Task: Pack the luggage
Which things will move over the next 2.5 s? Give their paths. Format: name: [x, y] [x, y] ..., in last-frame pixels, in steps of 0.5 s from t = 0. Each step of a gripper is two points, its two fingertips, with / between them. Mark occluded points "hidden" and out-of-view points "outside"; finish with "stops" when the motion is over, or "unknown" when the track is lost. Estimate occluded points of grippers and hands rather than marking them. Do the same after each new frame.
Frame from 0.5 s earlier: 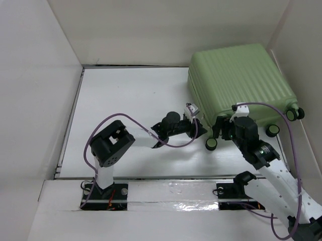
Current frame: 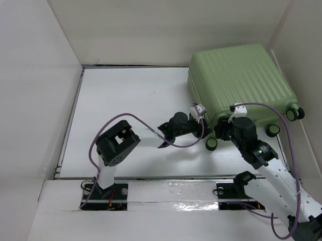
green hard-shell suitcase: [240, 89] [241, 88] [241, 90] [238, 93] [217, 96] [203, 98]
robot's left gripper: [208, 125]/[213, 130] [211, 126]/[213, 127] [203, 118]/[204, 119] [172, 106]/[183, 110] [123, 98]/[137, 91] [124, 104]/[137, 97]
robot's right gripper: [215, 127]/[225, 126] [216, 127]/[226, 126] [216, 128]/[225, 127] [205, 129]/[214, 127] [160, 126]/[172, 120] [182, 125]/[198, 113]

